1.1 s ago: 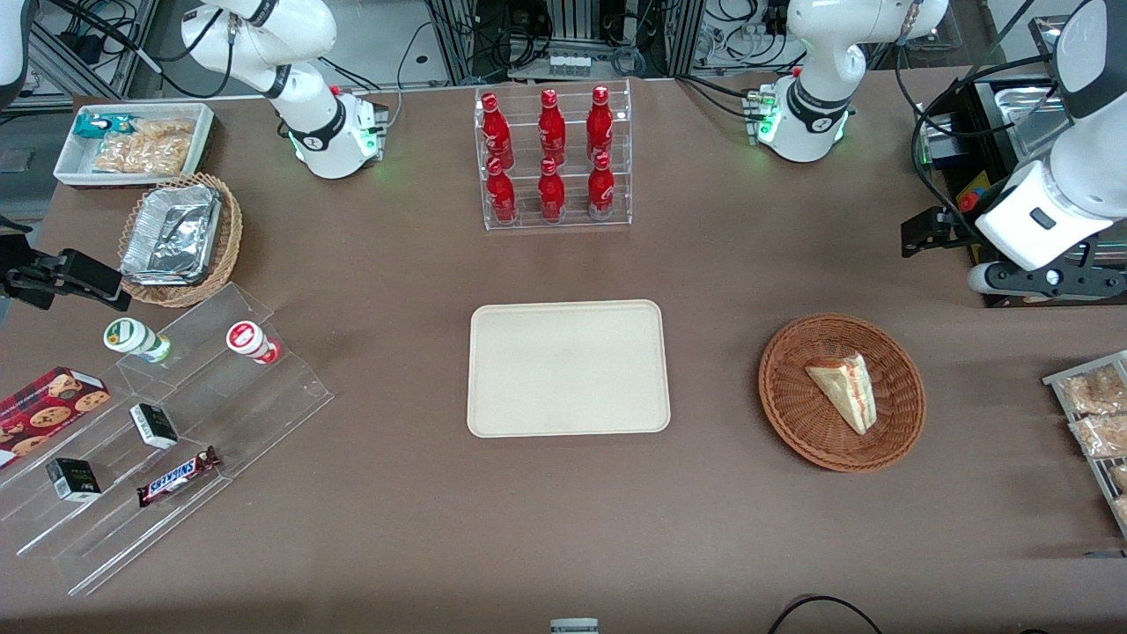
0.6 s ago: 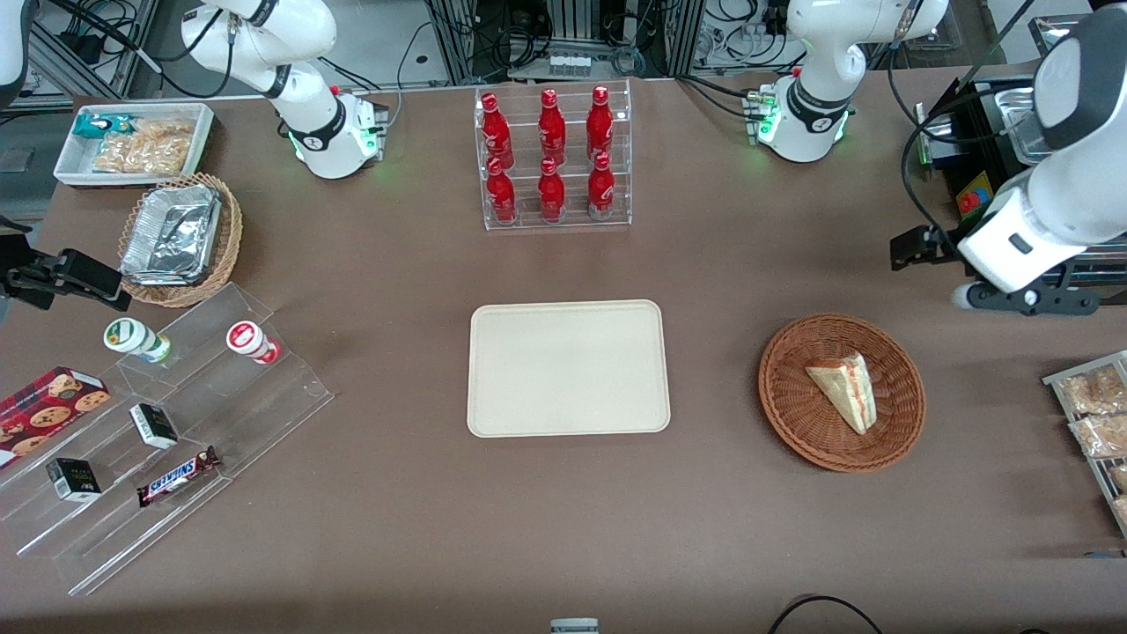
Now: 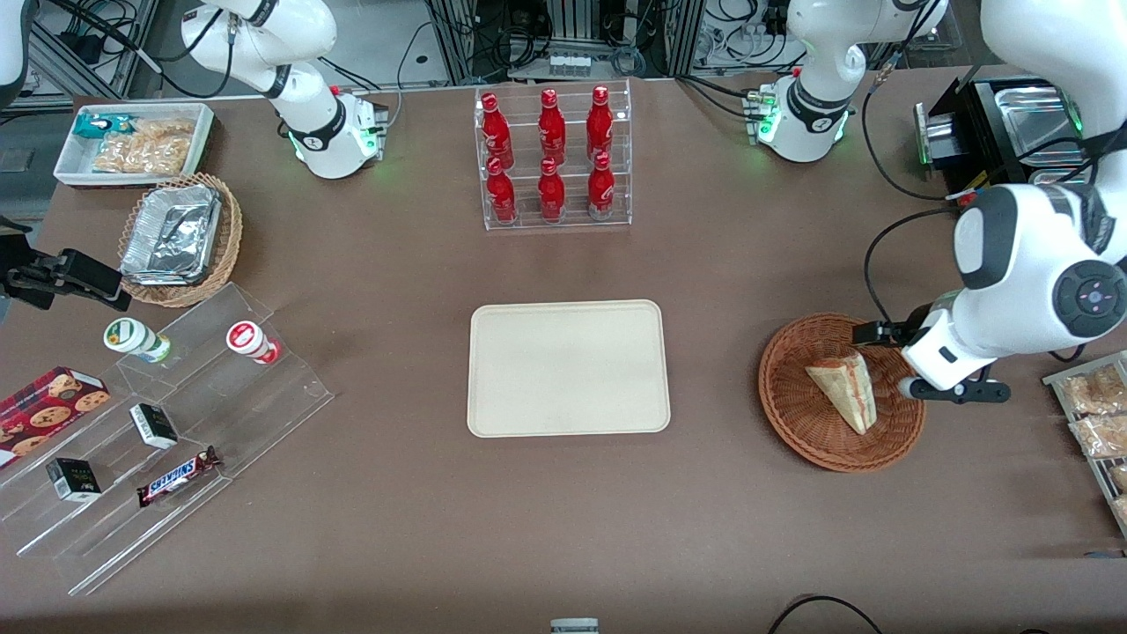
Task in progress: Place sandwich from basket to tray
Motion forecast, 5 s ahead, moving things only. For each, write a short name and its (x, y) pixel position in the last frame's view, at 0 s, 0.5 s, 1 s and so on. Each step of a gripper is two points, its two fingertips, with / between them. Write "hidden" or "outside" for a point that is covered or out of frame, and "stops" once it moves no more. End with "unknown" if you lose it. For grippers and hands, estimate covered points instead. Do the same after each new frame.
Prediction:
triangular sandwich: (845, 389) (845, 389) (845, 389) (845, 389) (848, 379) hidden hidden (593, 361) (577, 362) (567, 363) (567, 363)
gripper: (858, 342)/(914, 344) (844, 369)/(893, 360) (835, 382)/(873, 357) (830, 394)/(856, 369) (840, 373)/(847, 368) (790, 364)/(798, 362) (676, 362)/(684, 361) (596, 348)/(603, 346) (567, 348)/(575, 346) (554, 353)/(580, 348) (555, 338)/(605, 328)

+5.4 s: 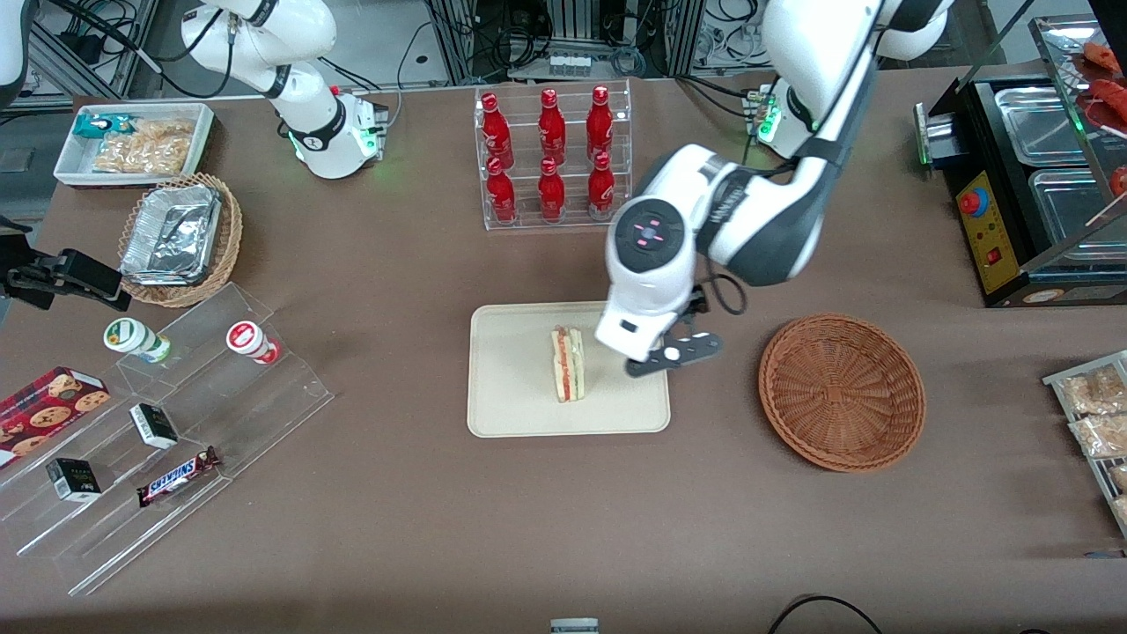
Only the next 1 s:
gripper: (629, 336)/(683, 319) (742, 333)/(800, 321) (822, 295)/(884, 291)

